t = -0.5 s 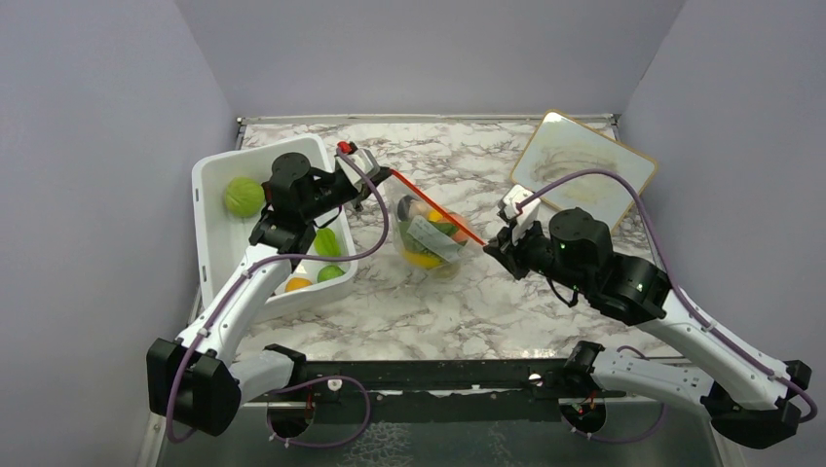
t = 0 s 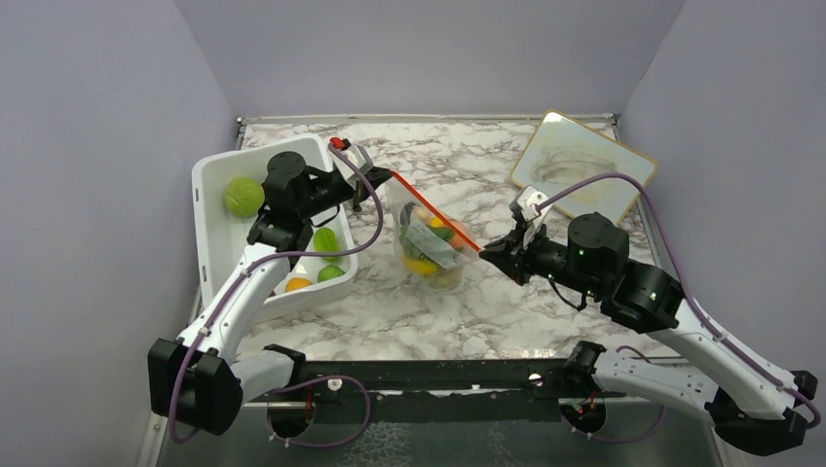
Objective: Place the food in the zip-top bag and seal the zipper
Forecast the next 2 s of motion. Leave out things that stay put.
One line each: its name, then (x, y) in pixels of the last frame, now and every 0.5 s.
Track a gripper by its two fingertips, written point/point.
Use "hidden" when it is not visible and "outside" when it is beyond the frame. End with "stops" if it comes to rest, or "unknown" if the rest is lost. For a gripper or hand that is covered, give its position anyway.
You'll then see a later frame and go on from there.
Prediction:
clear zip-top bag of food with red zipper: (431, 236) (418, 239) (435, 219) (444, 217) (444, 217)
robot's left gripper: (390, 170)/(390, 170) (390, 175)/(390, 175) (389, 128)/(398, 138) (372, 137)/(400, 159) (352, 153)/(386, 168)
robot's right gripper: (481, 250)/(482, 248) (468, 262)/(469, 261) (492, 235)/(494, 235) (488, 221)/(524, 217) (479, 210)/(521, 207)

